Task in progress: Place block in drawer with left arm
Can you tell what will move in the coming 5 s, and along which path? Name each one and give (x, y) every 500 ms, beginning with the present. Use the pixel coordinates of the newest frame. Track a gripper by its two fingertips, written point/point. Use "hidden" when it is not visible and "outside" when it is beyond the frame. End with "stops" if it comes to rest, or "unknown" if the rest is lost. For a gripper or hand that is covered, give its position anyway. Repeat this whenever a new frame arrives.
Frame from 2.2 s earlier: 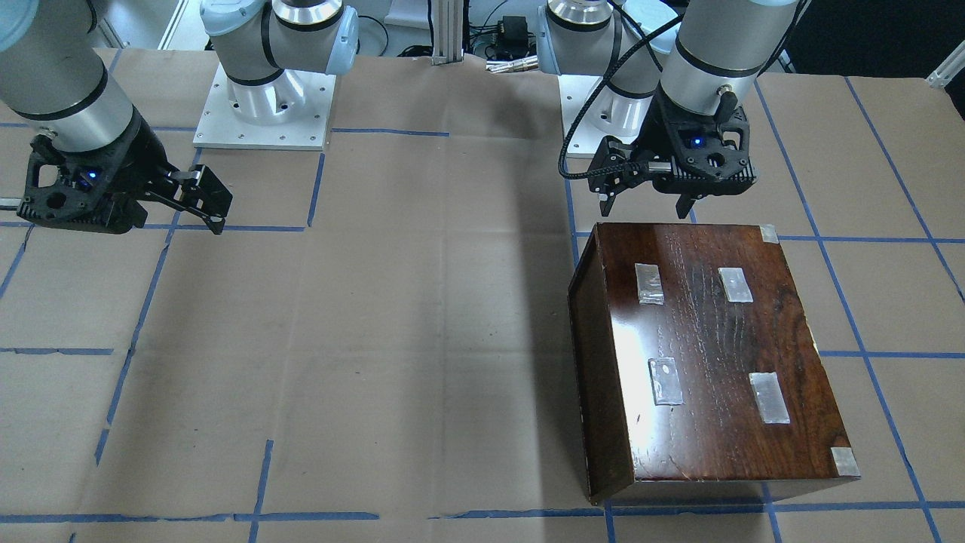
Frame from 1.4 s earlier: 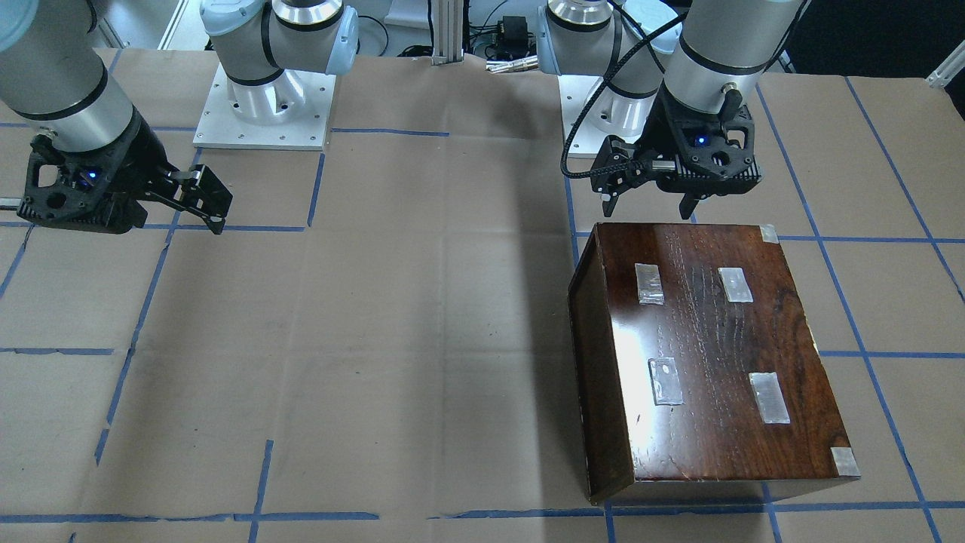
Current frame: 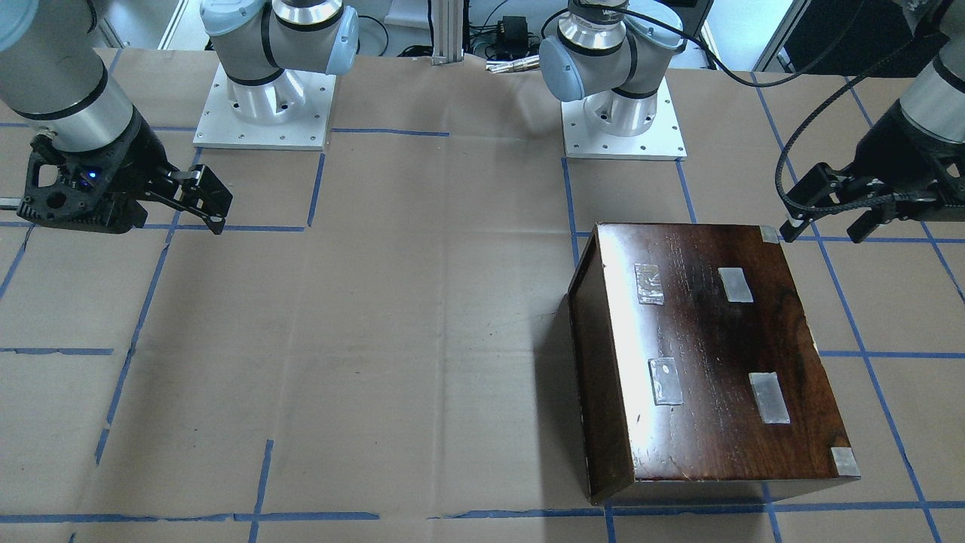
robot's left gripper: (845, 238)/(783, 237) (886, 250)/(831, 245) (890, 265)/(843, 259) (875, 284)/(833, 277) (862, 302)/(821, 292) (854, 321)/(812, 311) (847, 337)/(805, 326) (843, 342)/(801, 331) (841, 350)/(799, 340) (846, 350)/(804, 340) (861, 353)/(818, 344)

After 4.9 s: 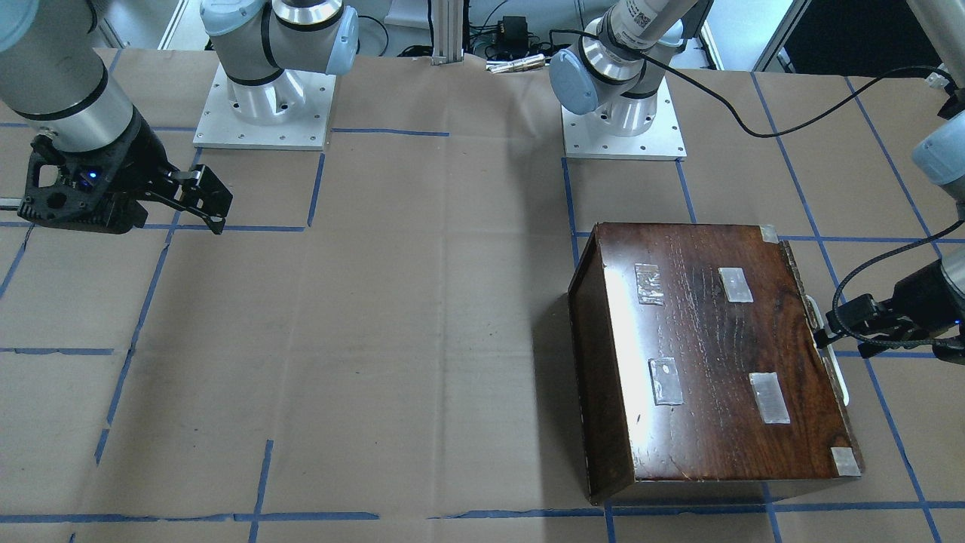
light wooden drawer: (733, 357) (741, 357) (750, 357) (758, 356) (769, 356) (780, 357) (791, 357) (799, 358) (808, 359) (816, 360) (816, 360)
robot's left gripper: (858, 353)/(815, 343) (866, 353)/(822, 344) (883, 362)/(838, 353) (885, 364)/(841, 356) (899, 355)/(855, 350) (909, 353)/(866, 348) (918, 352)/(874, 348) (925, 349)/(880, 345) (947, 350)/(901, 346) (963, 346)/(917, 342) outside/(948, 342)

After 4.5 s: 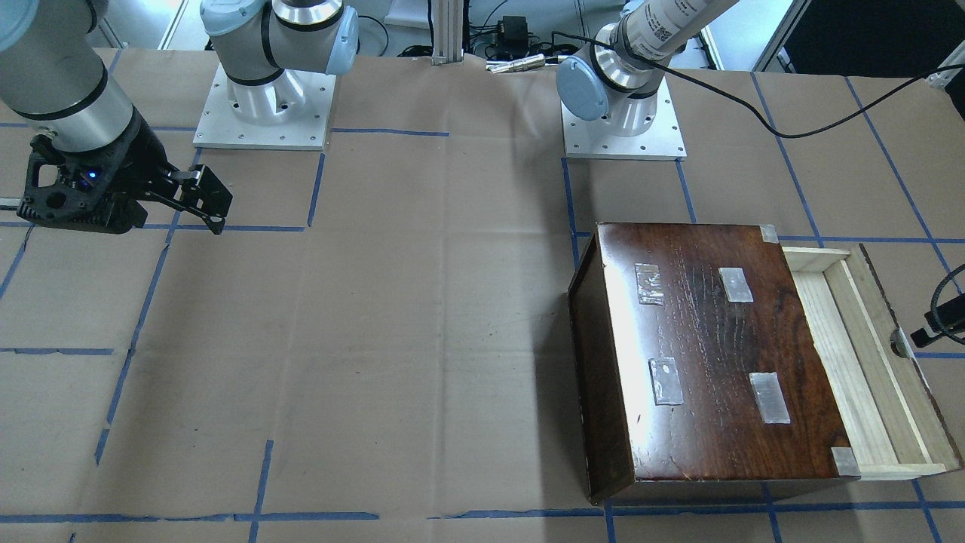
robot's left gripper: (962, 347)/(916, 343) outside/(942, 340) outside outside outside outside outside outside outside outside outside

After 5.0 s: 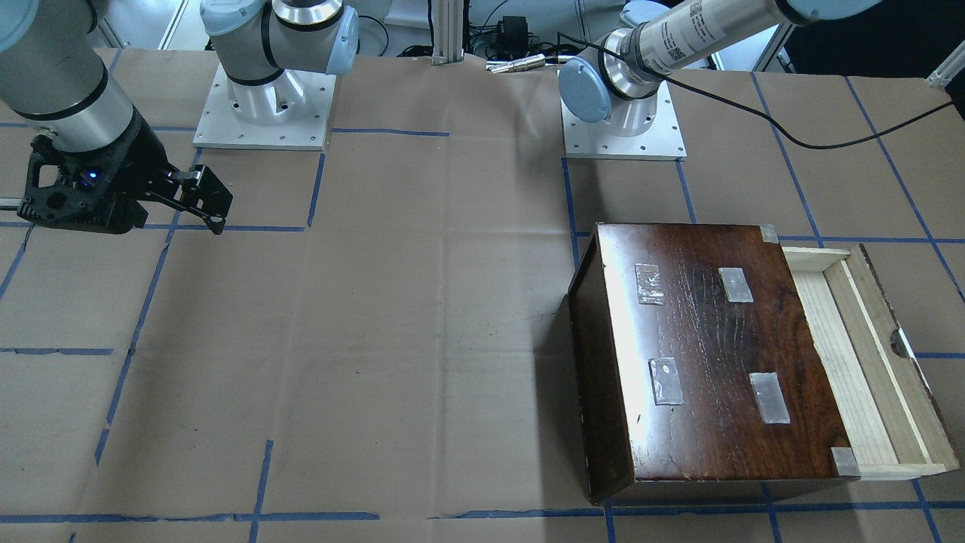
yellow block: hidden hidden hidden (881, 319) (854, 329) (827, 339) (827, 331) stops
robot's left gripper: outside outside/(935, 303) (918, 300)/(883, 301) (881, 316)/(846, 317) (854, 320)/(820, 320) (846, 326)/(809, 325) (883, 323)/(823, 322) (909, 295)/(845, 295) (870, 258)/(807, 262) (787, 229)/(722, 236) (698, 210)/(631, 214)

